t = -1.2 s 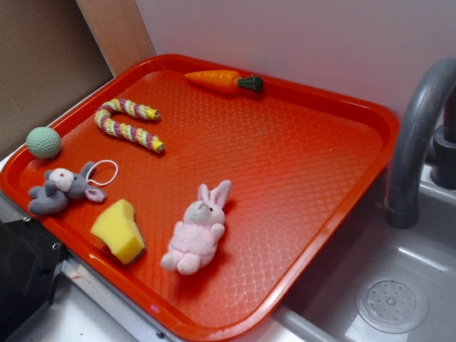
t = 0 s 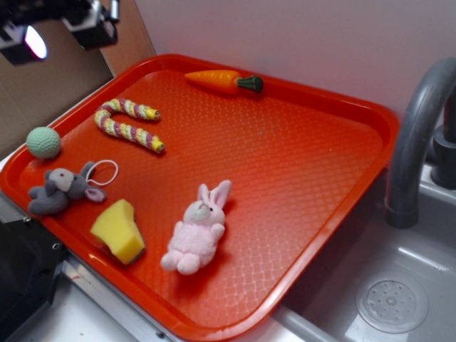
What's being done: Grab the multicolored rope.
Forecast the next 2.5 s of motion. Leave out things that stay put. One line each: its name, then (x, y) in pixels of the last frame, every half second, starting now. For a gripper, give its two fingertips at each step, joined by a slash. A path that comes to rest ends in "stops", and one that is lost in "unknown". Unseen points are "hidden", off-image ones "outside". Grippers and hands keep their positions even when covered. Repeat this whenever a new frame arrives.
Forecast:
multicolored rope: (129, 125) (129, 125) (129, 127) (129, 132) (128, 137) (128, 141)
robot's right gripper: (42, 48)/(98, 36) (77, 92)/(127, 75) (79, 130)/(125, 115) (99, 140)/(139, 125) (109, 131)/(132, 124) (99, 98)/(118, 99)

